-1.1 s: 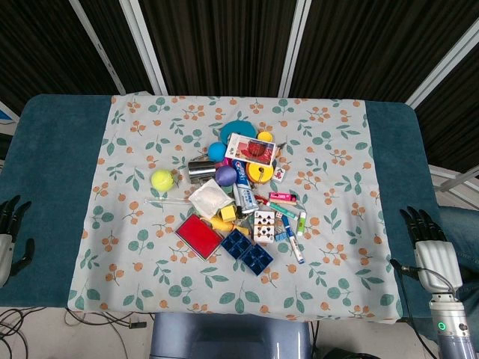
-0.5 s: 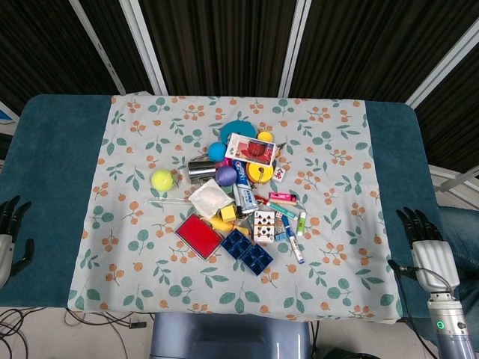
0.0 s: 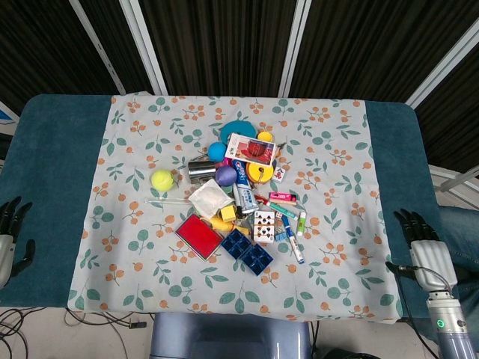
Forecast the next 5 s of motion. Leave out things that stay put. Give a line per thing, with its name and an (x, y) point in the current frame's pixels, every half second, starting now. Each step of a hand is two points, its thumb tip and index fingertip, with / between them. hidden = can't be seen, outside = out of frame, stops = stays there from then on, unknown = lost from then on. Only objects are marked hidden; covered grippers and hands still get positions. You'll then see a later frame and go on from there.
green glue stick: (302, 224) (302, 224) (302, 224) (302, 224) (302, 224) (302, 223) (301, 223) (300, 222) (300, 216) (307, 197) (323, 184)
right robot hand: (386, 263)/(394, 212) (352, 251)/(354, 200) (315, 237)/(314, 189) (306, 237)/(308, 191) (301, 239)/(306, 198) (299, 237)/(305, 204) (298, 235)/(304, 207) (297, 235)/(303, 210) (297, 228)/(303, 204) (305, 210)/(311, 185) (323, 198)/(326, 170)

